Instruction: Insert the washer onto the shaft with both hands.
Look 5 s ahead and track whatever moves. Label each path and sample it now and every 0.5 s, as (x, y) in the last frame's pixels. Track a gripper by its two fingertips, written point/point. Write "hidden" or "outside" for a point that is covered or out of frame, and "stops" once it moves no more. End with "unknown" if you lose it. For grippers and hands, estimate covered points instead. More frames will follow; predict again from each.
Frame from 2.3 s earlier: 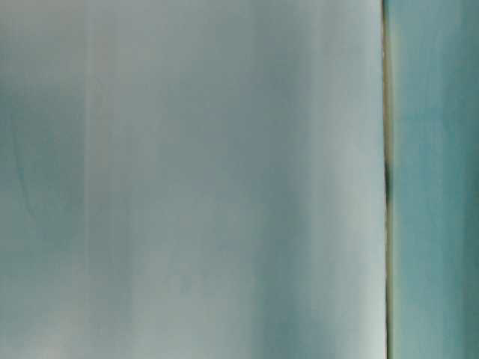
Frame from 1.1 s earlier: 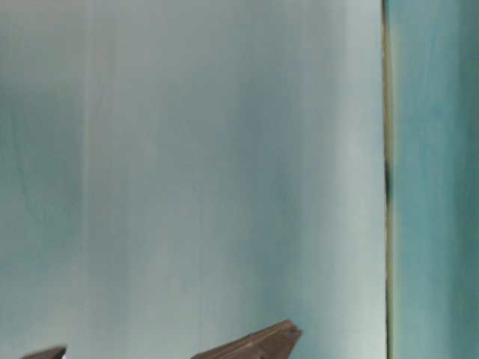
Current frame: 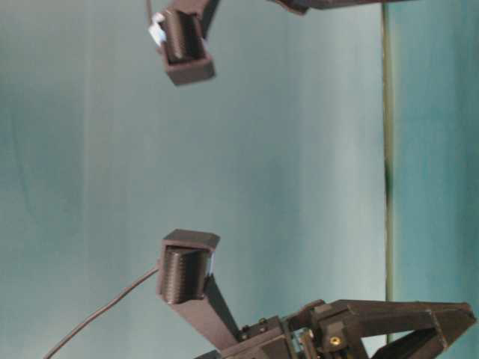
left gripper: (474, 319)/(468, 307) (476, 319)/(472, 303) (478, 318)/(476, 300) (478, 321)/(478, 299) (478, 337)/(478, 303) (478, 339)/(478, 303) (478, 338)/(478, 303) (478, 337)/(478, 304) (478, 328)/(478, 307) (478, 321)/(478, 310) (478, 321)/(478, 310)
right gripper: (434, 0)/(442, 0) (446, 7)/(455, 0) (458, 15)/(468, 0) (469, 21)/(478, 2) (477, 22)/(478, 10) (478, 27)/(478, 16) (478, 28)/(478, 18) (478, 28)/(478, 18) (478, 21)/(478, 12) stops

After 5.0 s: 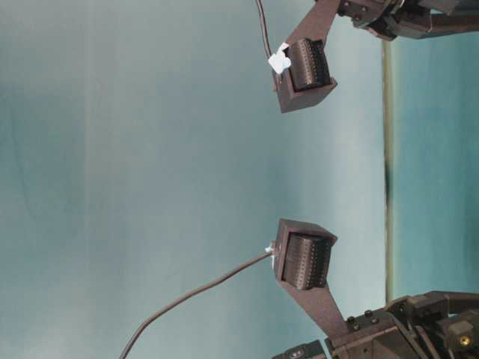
metal washer: hidden hidden hidden hidden (448, 246) (433, 226) (431, 204) (433, 183) (425, 169) (427, 161) (437, 164)
threaded metal shaft: hidden hidden hidden hidden (467, 64) (463, 68) (469, 78) (477, 98) (478, 109) (471, 116) (463, 119)
left gripper: (478, 321)/(478, 310) (478, 319)/(478, 308) (478, 307)/(478, 296) (477, 272)/(471, 260) (460, 246)/(441, 237) (445, 225)/(427, 219) (442, 203)/(425, 198) (444, 181)/(427, 178) (436, 163)/(422, 163) (437, 154)/(424, 156) (446, 157)/(434, 159)
right gripper: (478, 19)/(478, 11) (478, 19)/(478, 11) (478, 20)/(478, 12) (478, 28)/(478, 17) (468, 44)/(476, 32) (466, 46)/(477, 34) (472, 52)/(478, 42) (478, 67)/(478, 57) (478, 82)/(478, 73) (477, 91)/(478, 81) (470, 97)/(478, 88)

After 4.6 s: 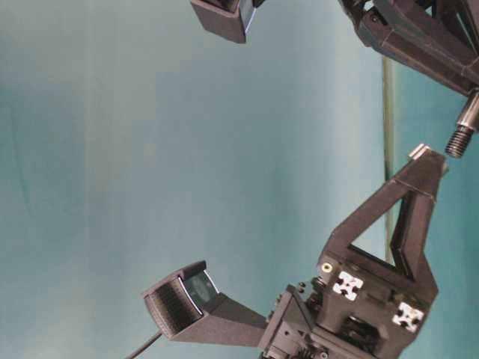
metal washer: (428, 160) (438, 165) (442, 171) (439, 163) (445, 142) (453, 130) (460, 117) (462, 114) (459, 118) stops
threaded metal shaft: (469, 117) (464, 118) (465, 117) (461, 120) (458, 123) (455, 126) (455, 126) (457, 124) (457, 130) stops
left gripper: (437, 153)/(424, 156) (447, 158)/(435, 160) (452, 165)/(439, 167) (447, 154)/(436, 158) (453, 133)/(443, 137) (461, 120)/(451, 125) (469, 106)/(457, 112) (472, 102)/(460, 109) (478, 102)/(457, 113) (478, 104)/(456, 117) (471, 129)/(452, 135)
right gripper: (477, 92)/(478, 82) (471, 96)/(478, 87) (472, 93)/(478, 85) (466, 100)/(475, 93) (462, 102)/(473, 97) (461, 106)/(472, 103) (459, 103)/(471, 100) (461, 102)/(473, 98) (460, 105)/(472, 101) stops

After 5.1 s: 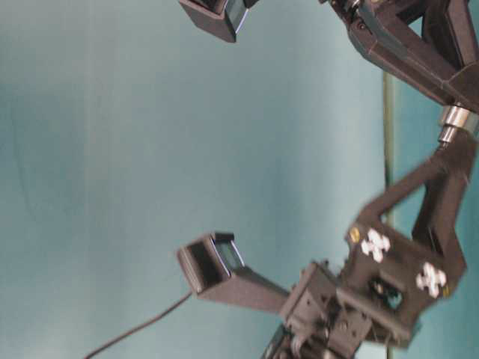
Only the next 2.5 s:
left gripper: (469, 135)/(451, 140) (461, 186)/(442, 188) (454, 237)/(432, 236) (451, 239)/(430, 239) stops

